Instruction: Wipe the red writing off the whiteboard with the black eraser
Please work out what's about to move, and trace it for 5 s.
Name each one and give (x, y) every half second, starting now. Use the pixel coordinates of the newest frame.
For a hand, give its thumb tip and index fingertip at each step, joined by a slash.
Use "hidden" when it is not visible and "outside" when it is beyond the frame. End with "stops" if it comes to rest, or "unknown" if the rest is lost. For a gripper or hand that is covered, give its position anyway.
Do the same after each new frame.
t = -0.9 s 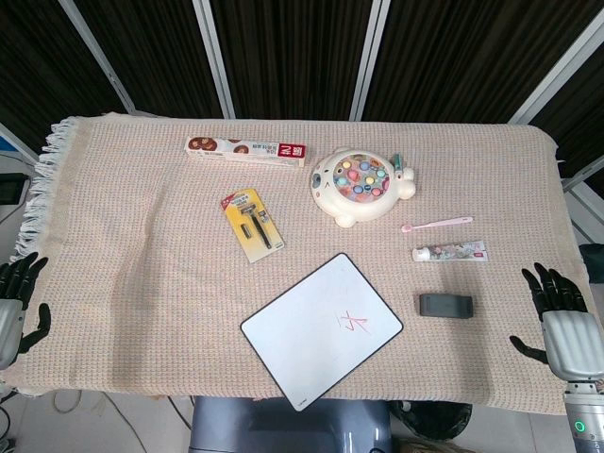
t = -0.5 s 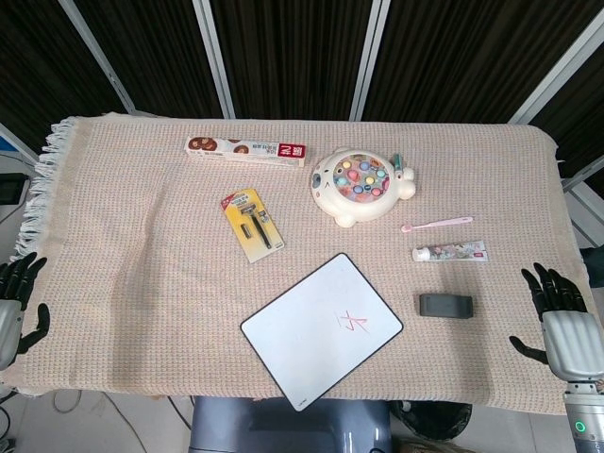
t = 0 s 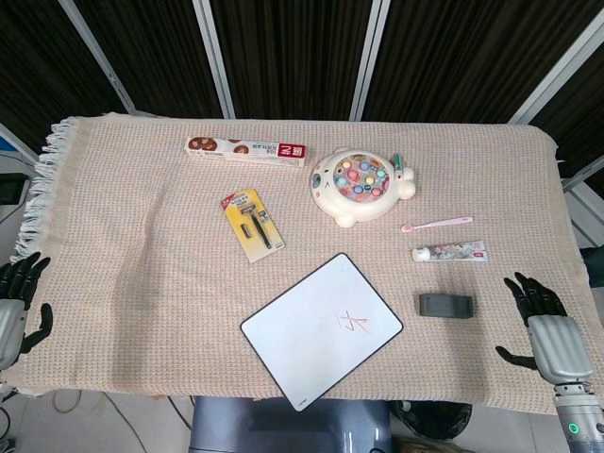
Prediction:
black eraser: (445, 306) (445, 306) (445, 306) (445, 306) (445, 306) (445, 304) (426, 299) (381, 301) (346, 300) (350, 313) (355, 329)
right robot hand: (497, 348)/(505, 279) (483, 345)/(484, 277) (466, 335)/(463, 275) (454, 326)/(450, 277) (447, 320)/(443, 282) (443, 317)/(439, 288) (425, 312)/(421, 286) (381, 314)/(375, 288) (346, 313)/(339, 288) (351, 327)/(343, 301) (356, 341)/(347, 316)

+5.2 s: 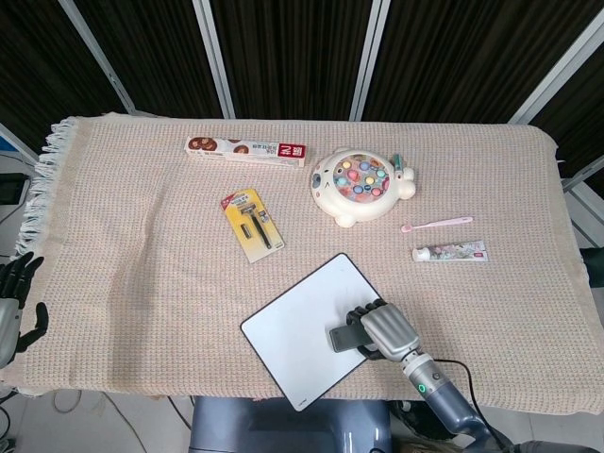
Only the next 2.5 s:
black eraser: (357, 335) (365, 300) (405, 286) (438, 289) (444, 295) (444, 295)
right robot hand: (359, 347)/(348, 322) (365, 313)/(358, 287) (403, 298)/(399, 273) (437, 302)/(433, 269) (449, 311)/(443, 249) (478, 303)/(485, 234)

